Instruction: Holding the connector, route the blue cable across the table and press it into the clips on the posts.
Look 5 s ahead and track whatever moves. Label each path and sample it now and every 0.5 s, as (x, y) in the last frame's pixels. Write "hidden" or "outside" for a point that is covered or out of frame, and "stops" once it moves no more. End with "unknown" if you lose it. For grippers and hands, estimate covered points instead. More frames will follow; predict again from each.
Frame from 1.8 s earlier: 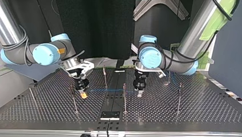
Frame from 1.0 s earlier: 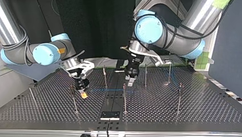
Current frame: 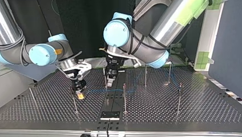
small cable connector: (83, 93) (83, 93) (83, 93) (83, 92) (84, 92) (86, 90) (88, 83) (89, 76) (90, 70) (89, 67) (87, 68)
robot's left gripper: (109, 82) (108, 92) (112, 94) (113, 94) (115, 94) (117, 87) (118, 79) (116, 71) (114, 69) (113, 69) (112, 68)
robot's right gripper: (84, 93) (84, 93) (84, 93) (84, 93) (84, 93) (87, 91) (88, 83) (89, 74) (90, 67) (88, 68) (88, 67)

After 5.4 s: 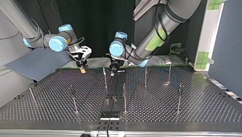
small cable connector: (85, 68) (83, 71) (81, 74) (80, 74) (80, 74) (78, 73) (74, 74) stops
robot's left gripper: (112, 75) (119, 81) (118, 80) (115, 78) (112, 69) (103, 60) (96, 61) (94, 64) (92, 66) (91, 68) (91, 69)
robot's right gripper: (85, 69) (83, 72) (81, 75) (81, 75) (81, 75) (79, 74) (73, 76) stops

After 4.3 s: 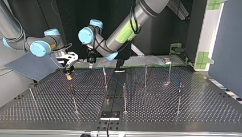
blue cable: (128, 82) (128, 82) (128, 82) (128, 82) (127, 83) (125, 83) (123, 83) stops
small cable connector: (71, 75) (72, 75) (73, 75) (72, 76) (67, 80) (59, 84) (54, 86) stops
robot's left gripper: (91, 66) (91, 67) (91, 71) (91, 72) (90, 78) (89, 80) (86, 85) (87, 90) (89, 97) (89, 90) (91, 85)
robot's right gripper: (72, 75) (72, 76) (73, 76) (73, 78) (67, 82) (59, 85) (53, 89) (53, 89) (55, 89) stops

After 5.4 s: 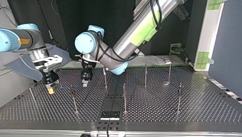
robot's left gripper: (84, 84) (85, 86) (91, 85) (101, 73) (107, 62) (112, 56) (118, 49) (123, 42) (128, 36) stops

